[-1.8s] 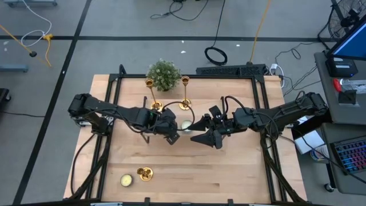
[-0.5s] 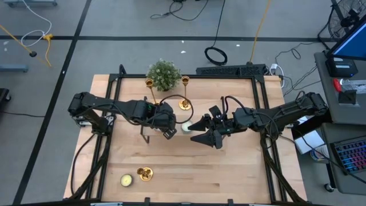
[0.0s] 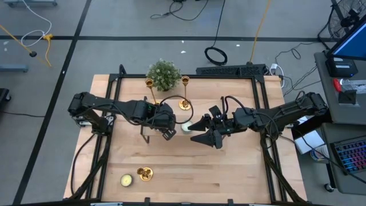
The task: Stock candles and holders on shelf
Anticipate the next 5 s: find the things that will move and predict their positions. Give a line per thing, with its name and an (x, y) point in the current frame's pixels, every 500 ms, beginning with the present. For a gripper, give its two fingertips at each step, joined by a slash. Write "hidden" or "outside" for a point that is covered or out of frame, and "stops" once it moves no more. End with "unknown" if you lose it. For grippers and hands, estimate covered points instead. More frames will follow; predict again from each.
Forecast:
robot's left gripper: (167, 122)/(167, 122) (169, 124)/(169, 124) (170, 123)/(170, 123) (168, 123)/(168, 123) (166, 124)/(166, 124) (166, 125)/(166, 125) (165, 126)/(165, 126) (171, 123)/(171, 123) (181, 134)/(181, 134) (167, 178)/(167, 178) (149, 201)/(149, 201)

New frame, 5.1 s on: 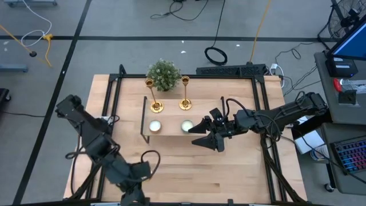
robot's left gripper: (146, 204)/(146, 204) outside outside outside (130, 203)/(130, 203) (135, 190)/(135, 190) (135, 196)/(135, 196) (132, 189)/(132, 189) (143, 200)/(144, 201) (159, 203)/(164, 205) (156, 173)/(161, 179)
robot's right gripper: (192, 142)/(188, 131) (192, 142)/(188, 131) (192, 143)/(189, 133) (201, 161)/(193, 150) (205, 170)/(196, 157) (207, 173)/(198, 160) (211, 180)/(201, 166) (212, 181)/(202, 168) (212, 182)/(202, 168) (212, 182)/(202, 168) (210, 179)/(201, 166)

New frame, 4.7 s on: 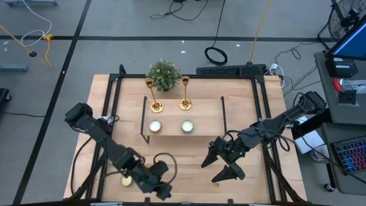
robot's left gripper: (166, 194)/(171, 197) (141, 166)/(145, 172) (134, 164)/(143, 173) (134, 168)/(147, 176) (136, 169)/(148, 176) (134, 168)/(147, 175) (134, 169)/(146, 176) (132, 169)/(145, 175) (135, 169)/(143, 174) stops

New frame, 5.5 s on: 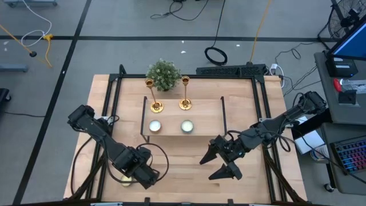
gold candlestick holder: hidden (173, 180) (189, 179) (206, 179) (217, 178) stops
robot's left gripper: (138, 172)/(144, 175) (159, 175)/(165, 178) (180, 175)/(185, 177) (193, 173)/(196, 175) (197, 169)/(200, 171) (198, 168)/(201, 170) (197, 169)/(200, 171) (197, 169)/(200, 171) (201, 169)/(203, 171) (201, 165)/(206, 169) (196, 158)/(199, 162)
robot's right gripper: (209, 178)/(200, 164) (207, 177)/(201, 162) (208, 178)/(202, 163) (213, 183)/(205, 168) (218, 188)/(210, 175) (216, 185)/(211, 178) (215, 183)/(212, 180) (214, 182)/(214, 181) (215, 183)/(215, 183) (217, 185)/(217, 185) (212, 180)/(211, 180)

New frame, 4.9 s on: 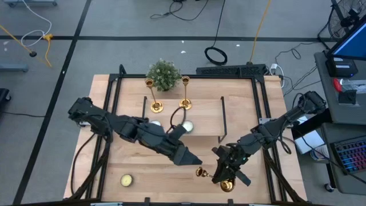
gold candlestick holder: (217, 180) (214, 164) (211, 147) (208, 131) (202, 118) (194, 114) (198, 113) (210, 101) (210, 98) (210, 93) (210, 94)
robot's left gripper: (198, 159)/(202, 163) (179, 154)/(180, 160) (175, 160)/(177, 166) (178, 166)/(181, 172) (178, 150)/(184, 156) (174, 143)/(180, 151) (164, 133)/(170, 140) (163, 130)/(170, 137) (163, 130)/(170, 136) stops
robot's right gripper: (213, 182)/(213, 182) (204, 157)/(203, 156) (207, 145)/(207, 145) (203, 132)/(203, 131) (196, 118)/(196, 118) (188, 112)/(188, 111) (192, 114)/(192, 114) (208, 97)/(209, 97) (206, 98)/(206, 98) (208, 91)/(208, 91) (206, 94)/(206, 93)

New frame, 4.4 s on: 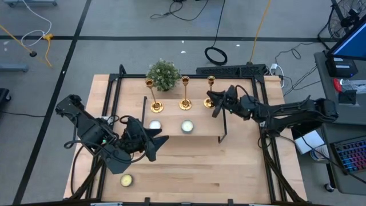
gold candlestick holder: (210, 93) (210, 94) (210, 95) (210, 96) (209, 97) (208, 97) (208, 97) (208, 98) (209, 99) (209, 101) (208, 102)

